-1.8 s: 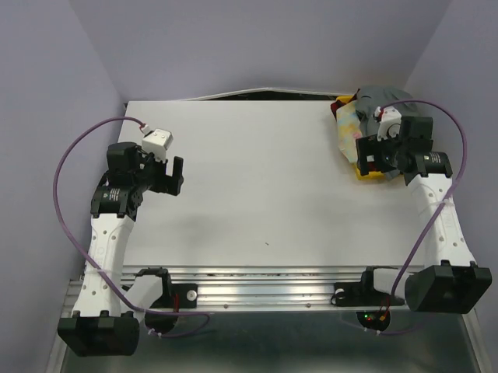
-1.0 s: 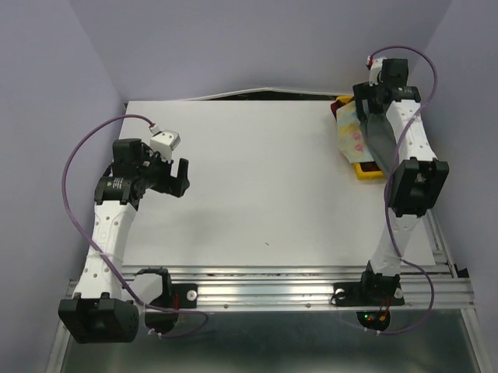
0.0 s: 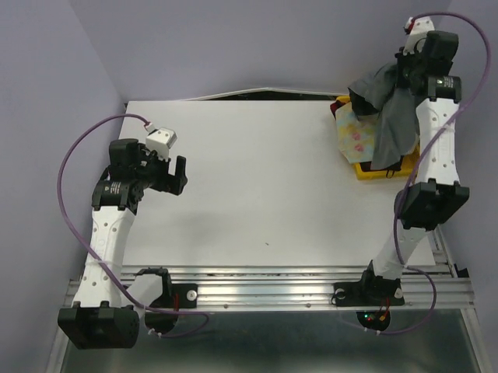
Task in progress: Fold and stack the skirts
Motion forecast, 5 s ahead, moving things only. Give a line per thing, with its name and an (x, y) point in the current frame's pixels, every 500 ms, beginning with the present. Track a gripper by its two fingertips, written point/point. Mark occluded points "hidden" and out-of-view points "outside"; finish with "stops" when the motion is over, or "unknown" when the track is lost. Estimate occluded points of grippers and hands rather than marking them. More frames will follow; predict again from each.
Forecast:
gray pleated skirt: (389, 111) (327, 111) (298, 163) (280, 194) (279, 191) (279, 191) (279, 191) (279, 191) (269, 180) (263, 174) (259, 170)
robot's left gripper: (162, 170)/(186, 179) (148, 151)/(173, 159) (172, 177)/(190, 196) (222, 226)/(217, 249) (233, 232)/(225, 247) (260, 226)/(257, 244) (254, 228)/(254, 237) (247, 212)/(247, 212) (247, 208)/(249, 221) (253, 224)/(255, 237) (255, 220)/(259, 229)
robot's right gripper: (397, 72)/(399, 72) (312, 96)/(313, 95) (285, 189)/(292, 183) (299, 177)/(314, 165) (327, 203)/(343, 190) (329, 219)/(340, 210) (322, 217)/(331, 212) (313, 214)/(320, 211) (299, 182)/(299, 182) (298, 192)/(313, 190) (299, 195)/(310, 194)

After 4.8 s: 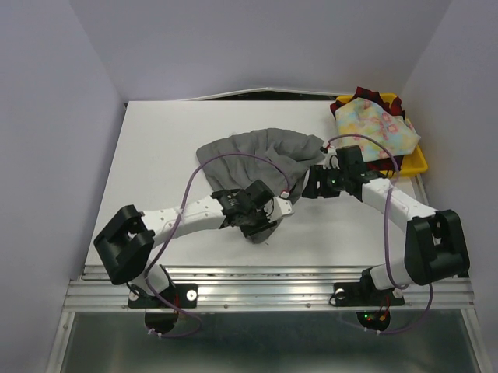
gray pleated skirt: (259, 171) (259, 170) (259, 168) (260, 162) (261, 157) (261, 152) (264, 154) stops
robot's left gripper: (253, 222)/(257, 232) (256, 218)/(260, 228) (246, 209)/(246, 209) (239, 193)/(239, 193) (232, 177)/(232, 177) (215, 164)/(215, 164) (201, 183)/(201, 183) (238, 199)/(245, 211) (252, 199)/(258, 214) (243, 190)/(243, 190) (235, 192)/(235, 192)
robot's right gripper: (301, 194)/(314, 193) (296, 194)/(306, 194) (299, 189)/(304, 189) (294, 185)/(304, 186) (285, 186)/(290, 186) (300, 176)/(300, 176) (311, 181)/(316, 180) (306, 191)/(306, 191) (313, 187)/(314, 187) (318, 188)/(319, 188) (312, 188)/(329, 188)

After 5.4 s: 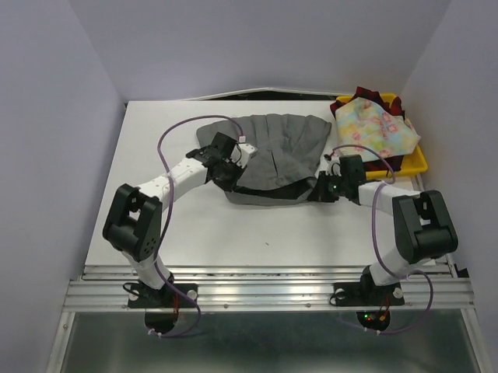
gray pleated skirt: (268, 155) (266, 150) (265, 156) (255, 128) (266, 157) (268, 138) (250, 142) (253, 147) (237, 83) (233, 129) (231, 159)
robot's left gripper: (234, 188)/(234, 188) (208, 120)/(208, 120) (203, 155)/(203, 155) (198, 83)/(198, 83) (214, 141)/(214, 141) (189, 105)/(189, 105) (185, 121)/(185, 121) (191, 103)/(191, 103) (178, 82)/(178, 82) (193, 204)/(200, 220) (194, 192)/(203, 204)
robot's right gripper: (307, 198)/(308, 198) (314, 117)/(314, 117) (315, 147)/(315, 147) (318, 74)/(318, 74) (311, 118)/(311, 117) (314, 77)/(314, 77) (306, 91)/(306, 91) (291, 84)/(292, 84) (293, 61)/(293, 61) (300, 202)/(314, 190) (287, 168)/(295, 160)

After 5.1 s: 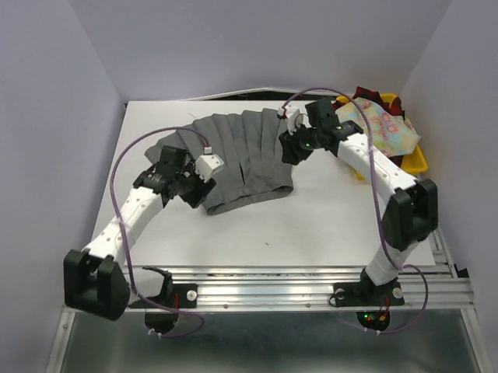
gray pleated skirt: (231, 159) (244, 174) (254, 186) (259, 192) (253, 211) (252, 217) (251, 221) (251, 221) (257, 215) (262, 199) (256, 182)
robot's left gripper: (196, 188)/(205, 199) (197, 190)/(209, 196) (197, 155)/(209, 161) (189, 157)/(201, 164) (196, 164)/(206, 171) (205, 154)/(215, 163) (220, 152)/(227, 164) (216, 156)/(222, 168) (220, 168)/(220, 169) (211, 145)/(211, 145) (204, 139)/(204, 139)
robot's right gripper: (282, 161)/(289, 154) (283, 188)/(286, 185) (246, 242)/(248, 235) (280, 184)/(285, 178) (270, 236)/(273, 229) (265, 224)/(270, 209) (294, 162)/(307, 146) (294, 170)/(302, 154) (298, 162)/(298, 162) (294, 122)/(294, 122) (297, 110)/(297, 110)

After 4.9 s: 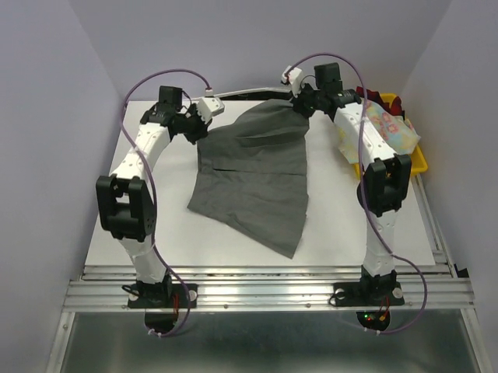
gray pleated skirt: (258, 176) (251, 199) (247, 213) (247, 213) (248, 211) (249, 203) (251, 195) (251, 191) (251, 193) (251, 201) (248, 208)
robot's left gripper: (206, 134)/(206, 134) (196, 170)/(196, 170) (188, 208)/(190, 218) (188, 201)/(191, 215) (194, 203)/(197, 211) (198, 196)/(202, 208) (206, 197)/(209, 208) (206, 203)/(206, 203) (205, 188)/(205, 188) (203, 206)/(203, 206) (209, 239)/(209, 239)
robot's right gripper: (296, 108)/(297, 107) (288, 165)/(288, 164) (288, 217)/(292, 198) (281, 221)/(286, 201) (284, 215)/(285, 213) (283, 187)/(289, 174) (286, 186)/(290, 174) (289, 183)/(289, 183) (287, 165)/(288, 165) (296, 186)/(297, 186) (293, 214)/(293, 214)

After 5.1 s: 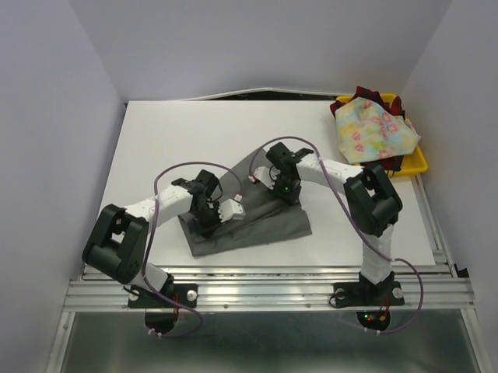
gray pleated skirt: (247, 210) (237, 180) (240, 177) (237, 175) (232, 169) (235, 170) (237, 171) (240, 171) (244, 171) (245, 172) (246, 175)
robot's left gripper: (210, 237)/(210, 237) (224, 216)/(224, 216) (235, 208)/(235, 208) (238, 208)/(238, 208) (238, 205)/(238, 205) (246, 196)/(246, 196) (251, 193)/(251, 193) (265, 201)/(265, 201) (266, 210)/(266, 210) stops
robot's right gripper: (289, 202)/(289, 202) (274, 144)/(281, 133) (288, 161)/(302, 155) (270, 196)/(280, 197) (260, 168)/(269, 169) (261, 187)/(264, 189) (258, 208)/(259, 209) (258, 208)/(259, 209) (271, 200)/(274, 201) (282, 196)/(286, 197) (267, 210)/(269, 211)

